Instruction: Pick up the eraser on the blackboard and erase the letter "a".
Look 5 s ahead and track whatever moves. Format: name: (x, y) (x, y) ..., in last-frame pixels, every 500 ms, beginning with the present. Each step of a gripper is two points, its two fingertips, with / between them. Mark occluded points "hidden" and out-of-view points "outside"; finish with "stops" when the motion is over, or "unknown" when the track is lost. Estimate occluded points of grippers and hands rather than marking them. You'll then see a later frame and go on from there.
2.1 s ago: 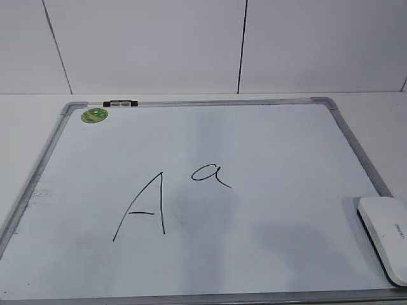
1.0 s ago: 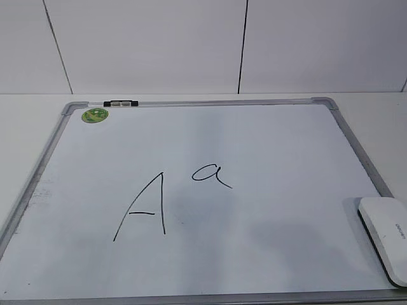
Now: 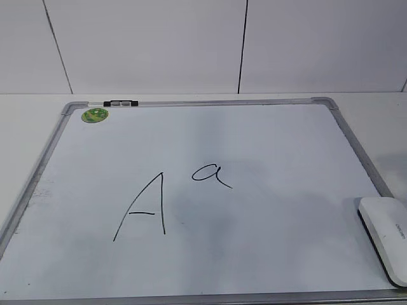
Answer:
right gripper: outside outside outside outside outside (389, 246)/(406, 241) (378, 244)/(406, 238) (371, 243)/(406, 237) (369, 246)/(406, 240) (371, 247)/(406, 241) (373, 247)/(406, 242)

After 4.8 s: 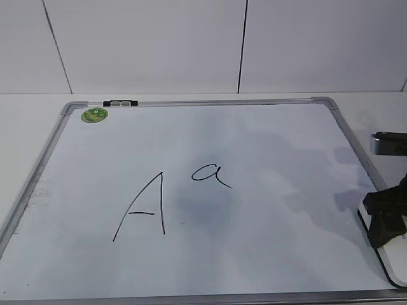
white eraser: (389, 240) (389, 240) (389, 242) (389, 232) (384, 210) (354, 167) (324, 194) (312, 201) (304, 200) (302, 197) (296, 187)
right gripper: (373, 247)/(406, 242) (373, 247)/(406, 242) (373, 248)/(406, 243) (373, 238)/(406, 234) (367, 214)/(406, 209) (330, 173)/(385, 165) (301, 201)/(352, 183) (289, 208)/(338, 188) (282, 208)/(330, 187) (280, 206)/(328, 185) (275, 196)/(321, 175)

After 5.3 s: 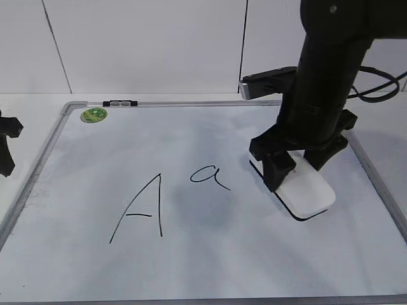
white eraser: (293, 182) (281, 178) (280, 181) (277, 178) (262, 167) (250, 170) (236, 175) (220, 182) (213, 186) (213, 186) (219, 181)
left gripper: (8, 175)/(0, 178) (23, 192)/(5, 194) (27, 195)/(11, 197) (27, 196)/(17, 197) stops
right gripper: (272, 191)/(317, 170) (261, 185)/(304, 166) (260, 189)/(303, 170) (257, 186)/(300, 167) (244, 175)/(285, 158) (233, 177)/(272, 161) (220, 183)/(257, 166) (204, 191)/(240, 171) (196, 195)/(233, 174) (195, 195)/(233, 175) (202, 188)/(240, 172)

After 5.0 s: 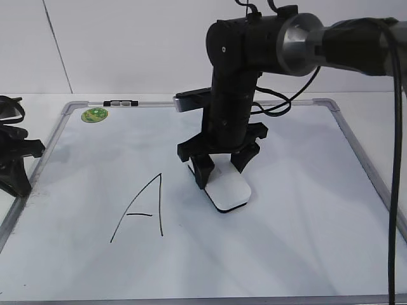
white eraser: (219, 181) (246, 153) (273, 125) (322, 117) (371, 135) (383, 152) (382, 173) (374, 190) stops
right gripper: (202, 188)/(240, 172) (226, 160)/(268, 144) (250, 132)/(295, 116) (297, 123)/(347, 109) (344, 142)/(398, 128) (359, 159)/(406, 147) (359, 179)/(406, 171) (351, 196)/(404, 189) (350, 196)/(402, 190) (350, 196)/(401, 190) (349, 197)/(399, 193)

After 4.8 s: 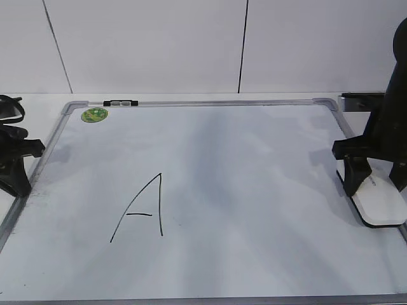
white eraser: (373, 191) (371, 195) (370, 199) stops
left gripper: (27, 196)/(17, 197) (27, 196)/(17, 197) (27, 196)/(17, 197) (27, 196)/(17, 197) (27, 195)/(10, 197) (28, 169)/(3, 173) outside outside outside outside outside
right gripper: (349, 196)/(400, 191) (348, 200)/(398, 195) (348, 205)/(397, 200) (347, 203)/(397, 200) (347, 196)/(397, 194) (346, 178)/(396, 177) (360, 141)/(402, 139) outside outside outside outside

